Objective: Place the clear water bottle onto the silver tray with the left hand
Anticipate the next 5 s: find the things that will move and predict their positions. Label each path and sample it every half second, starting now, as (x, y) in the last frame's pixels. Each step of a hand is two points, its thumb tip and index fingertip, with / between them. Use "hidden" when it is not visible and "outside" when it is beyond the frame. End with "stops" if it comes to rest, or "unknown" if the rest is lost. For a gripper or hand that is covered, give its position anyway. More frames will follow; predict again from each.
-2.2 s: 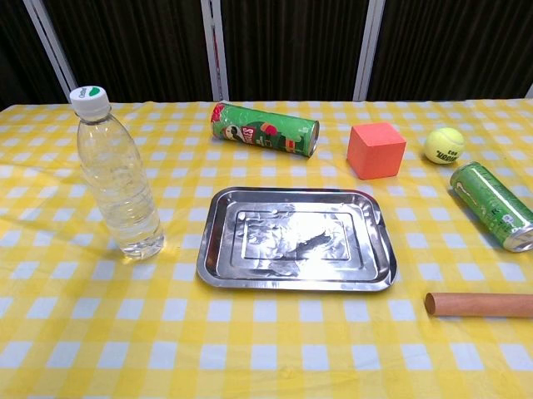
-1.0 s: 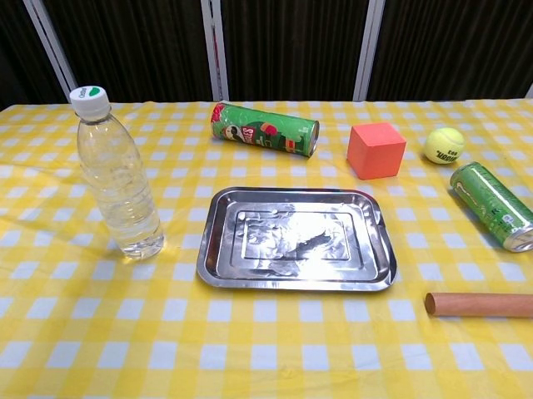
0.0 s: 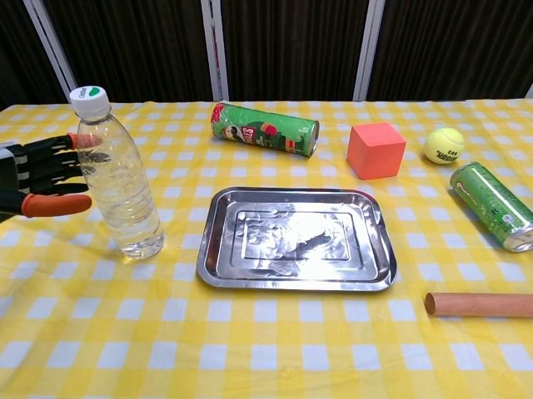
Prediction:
clear water bottle: (118, 179) (126, 182) (136, 186) (123, 162) (156, 119) (211, 88) (198, 74) (167, 88) (183, 95) (228, 28) (203, 34)
left robot hand: (90, 202)/(101, 140) (130, 205)/(136, 159) (158, 209)/(162, 180) (151, 181)/(155, 156) (184, 135)/(189, 117) (241, 100)/(240, 82) (230, 83)/(231, 67) (202, 100)/(206, 86) (217, 99)/(223, 85) outside (217, 57)/(221, 46)

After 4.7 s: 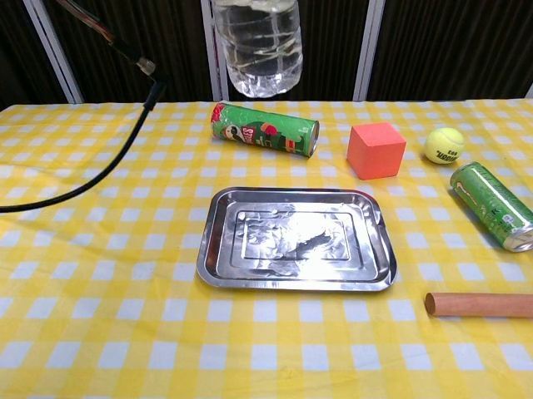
clear water bottle: (248, 0) (173, 57) (161, 86) (298, 127) (227, 98) (77, 87) (232, 125) (290, 149) (301, 167) (302, 167) (309, 174)
left robot hand: outside (217, 57)/(221, 46) (198, 99)/(202, 82) (337, 145)/(332, 126) (264, 117)/(264, 96) (112, 100)/(119, 83) (269, 145)/(267, 126) (323, 170)/(315, 146) (333, 186)/(325, 162) (333, 185)/(327, 157) (334, 197)/(327, 155)

